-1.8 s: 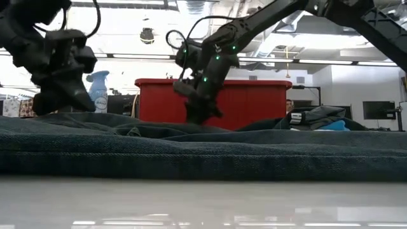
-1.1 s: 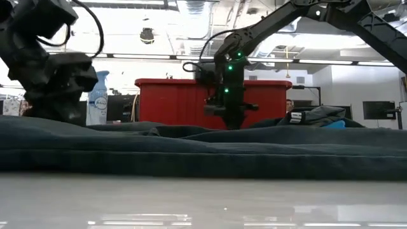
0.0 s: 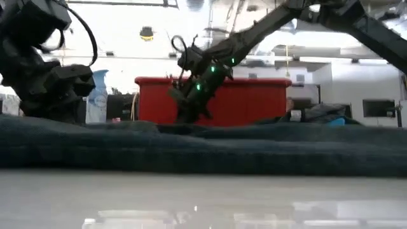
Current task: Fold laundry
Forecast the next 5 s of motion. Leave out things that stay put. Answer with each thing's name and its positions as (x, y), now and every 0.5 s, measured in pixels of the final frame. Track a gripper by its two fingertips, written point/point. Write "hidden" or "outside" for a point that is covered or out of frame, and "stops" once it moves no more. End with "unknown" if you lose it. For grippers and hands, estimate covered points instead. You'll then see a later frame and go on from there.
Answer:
robot's left gripper: (81, 151)/(81, 151) (68, 150)/(68, 150) (110, 81)/(110, 81) (132, 71)/(132, 71) (152, 110)/(152, 110) (158, 131)/(158, 131) (161, 131)/(161, 131) (158, 131)/(158, 131) (160, 133)/(160, 133) (160, 126)/(159, 125) (154, 139)/(154, 138)
robot's right gripper: (174, 132)/(174, 132) (198, 133)/(198, 133) (196, 91)/(196, 91) (187, 83)/(187, 83) (209, 44)/(210, 44) (204, 68)/(204, 68) (188, 93)/(188, 93) (185, 89)/(186, 89) (181, 93)/(181, 94) (180, 92)/(181, 93) (178, 90)/(179, 91)

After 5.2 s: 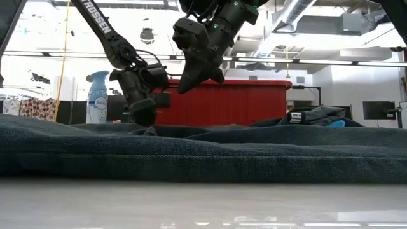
robot's left gripper: (152, 149)/(152, 148) (155, 135)/(155, 135) (158, 122)/(158, 122) (152, 101)/(152, 101) (150, 99)/(151, 97) (145, 108)/(146, 104) (137, 111)/(137, 107) (136, 99)/(136, 94) (126, 116)/(127, 113) (125, 119)/(125, 116) (126, 120)/(126, 118)
robot's right gripper: (179, 91)/(179, 91) (174, 112)/(175, 112) (186, 151)/(186, 151) (182, 149)/(183, 149) (181, 133)/(183, 134) (251, 77)/(253, 77) (288, 87)/(288, 87) (310, 91)/(306, 92) (305, 102)/(300, 103) (304, 109)/(300, 109) (309, 103)/(309, 103)

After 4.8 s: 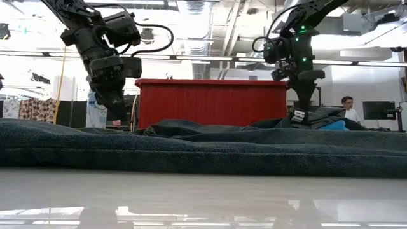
dark blue jeans: (203, 147) (207, 144) (214, 139) stops
robot's left gripper: (125, 120)/(126, 117) (126, 124)/(126, 122) (124, 152)/(123, 150) (125, 152)/(124, 151) (117, 154)/(116, 152) (118, 154)/(117, 152) (119, 154)/(118, 152) (119, 154)/(118, 152) (132, 117)/(134, 116) (121, 129)/(124, 127) (114, 134)/(119, 136)
robot's right gripper: (306, 109)/(306, 109) (321, 89)/(321, 89) (337, 78)/(337, 78) (341, 65)/(341, 65) (358, 83)/(358, 82) (308, 67)/(309, 65) (296, 84)/(296, 84) (303, 103)/(301, 102) (304, 102)/(304, 102) stops

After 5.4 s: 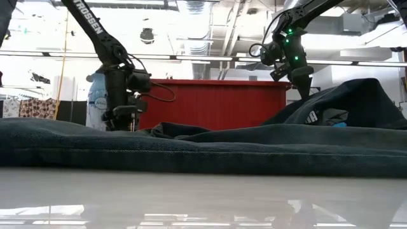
dark blue jeans: (215, 140) (215, 138) (215, 130) (215, 119) (212, 116) (208, 115) (204, 113) (202, 109) (201, 108) stops
grey garment with lettered waistband: (323, 118) (324, 118) (324, 118) (319, 118) hidden hidden hidden (305, 117) stops
robot's left gripper: (114, 148)/(117, 148) (118, 133)/(119, 133) (124, 106)/(124, 106) (119, 79)/(119, 79) (113, 66)/(113, 66) (106, 55)/(106, 56) (99, 44)/(98, 45) (93, 36)/(92, 36) (88, 38)/(88, 39) (86, 39)/(85, 40) (84, 41)/(84, 41)
robot's right gripper: (307, 102)/(307, 102) (305, 90)/(304, 90) (307, 69)/(307, 69) (300, 40)/(300, 40) (320, 44)/(320, 44) (330, 63)/(330, 63) (327, 58)/(327, 58) (296, 29)/(296, 29) (304, 20)/(304, 19) (314, 3)/(314, 2) outside

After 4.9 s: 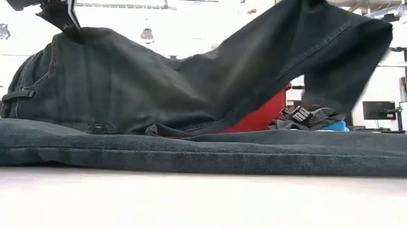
dark blue jeans: (201, 105) (198, 107) (196, 108) (195, 110) (199, 114) (200, 116) (200, 117) (201, 123) (203, 129) (203, 134) (203, 138)
robot's left gripper: (85, 40)/(85, 41) (77, 49)/(76, 49) (83, 36)/(82, 36) (41, 37)/(40, 38) outside outside outside outside outside outside outside
robot's right gripper: outside (381, 71)/(381, 71) outside outside outside outside outside outside outside outside outside

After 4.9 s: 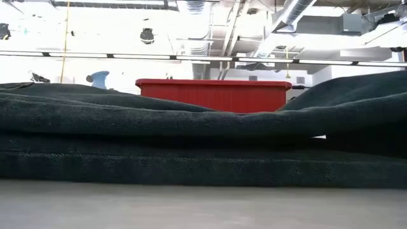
robot's left gripper: outside outside outside outside outside outside outside outside outside outside (25, 21)/outside

